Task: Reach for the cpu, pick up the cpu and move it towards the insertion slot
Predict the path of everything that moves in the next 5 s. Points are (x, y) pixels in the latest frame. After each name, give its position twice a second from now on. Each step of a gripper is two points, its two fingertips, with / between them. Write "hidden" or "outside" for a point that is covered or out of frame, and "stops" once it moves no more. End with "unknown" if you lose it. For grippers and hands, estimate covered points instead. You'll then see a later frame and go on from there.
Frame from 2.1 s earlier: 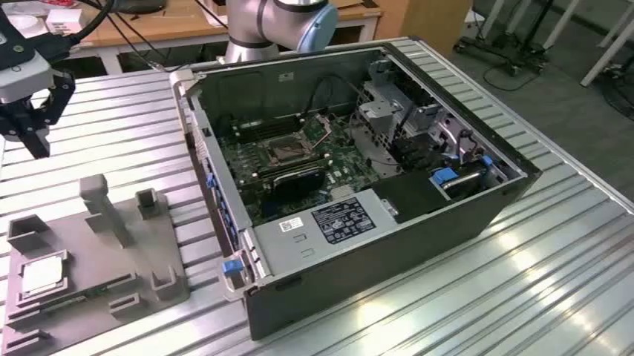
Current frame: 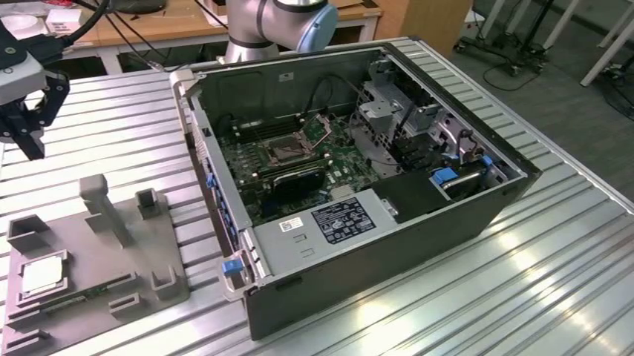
gripper: (40, 154)/(40, 154) (26, 158)/(25, 158) (18, 160)/(17, 160) (17, 161)/(16, 161) (16, 162)/(15, 162) (15, 163)/(15, 163) (15, 164)/(15, 164) (14, 166)/(14, 166) (11, 168)/(10, 168) (3, 173)/(3, 173) (1, 174)/(1, 175)

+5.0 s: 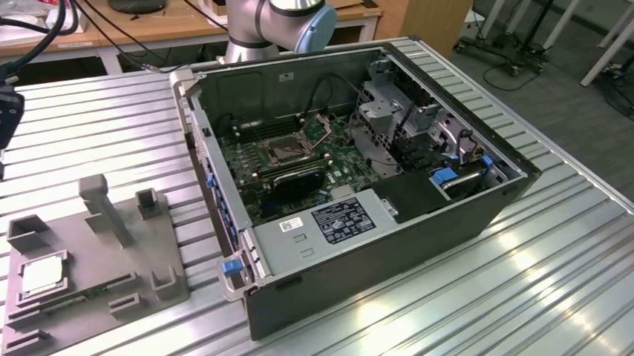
gripper: (1, 174)/(1, 175) outside outside outside outside outside outside outside outside outside outside

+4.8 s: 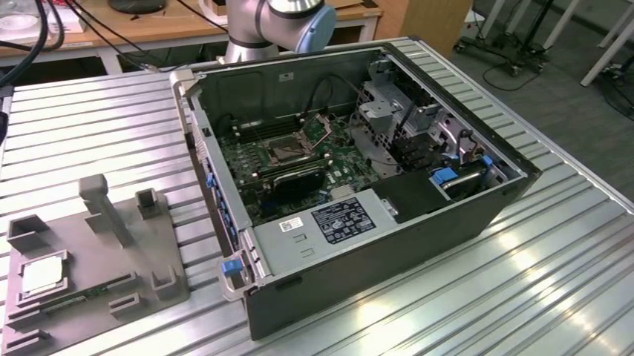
gripper: outside outside (3, 206)/outside (16, 207)/outside (29, 207)/outside (36, 204)/outside (37, 205)/outside (40, 210)/outside (44, 221)/outside (47, 231)/outside (48, 226)/outside

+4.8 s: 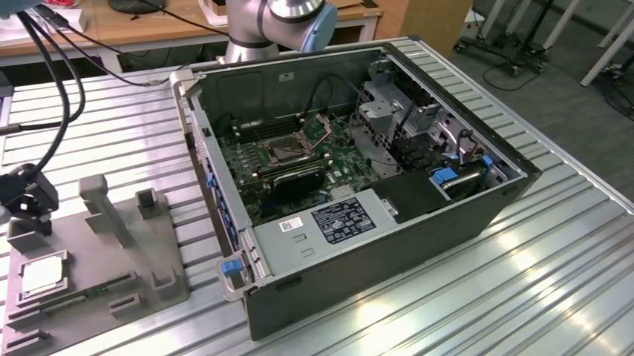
gripper: (48, 229)/outside (48, 224)/outside (52, 232)/outside (55, 237)/outside (59, 241)/outside (61, 244)/outside (61, 244)/outside (61, 244)/outside (62, 245)/outside (65, 249)/outside (68, 252)/outside

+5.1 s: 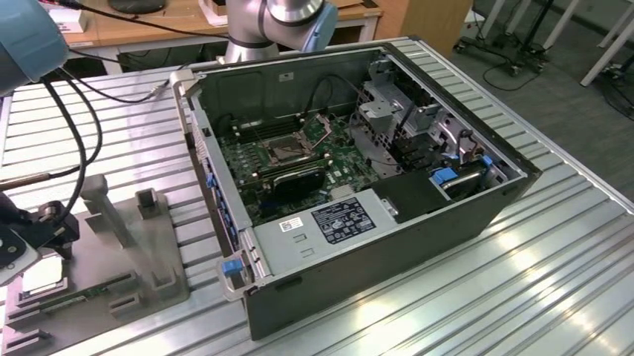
gripper: (68, 253)/outside (71, 257)/(3, 278) (74, 260)/(7, 280) (76, 262)/(11, 282) (77, 263)/(12, 284) (77, 263)/(13, 284) (77, 263)/(13, 284) (77, 264)/(12, 284) (78, 264)/(13, 285) (76, 267)/(18, 286) (75, 268)/(18, 286)

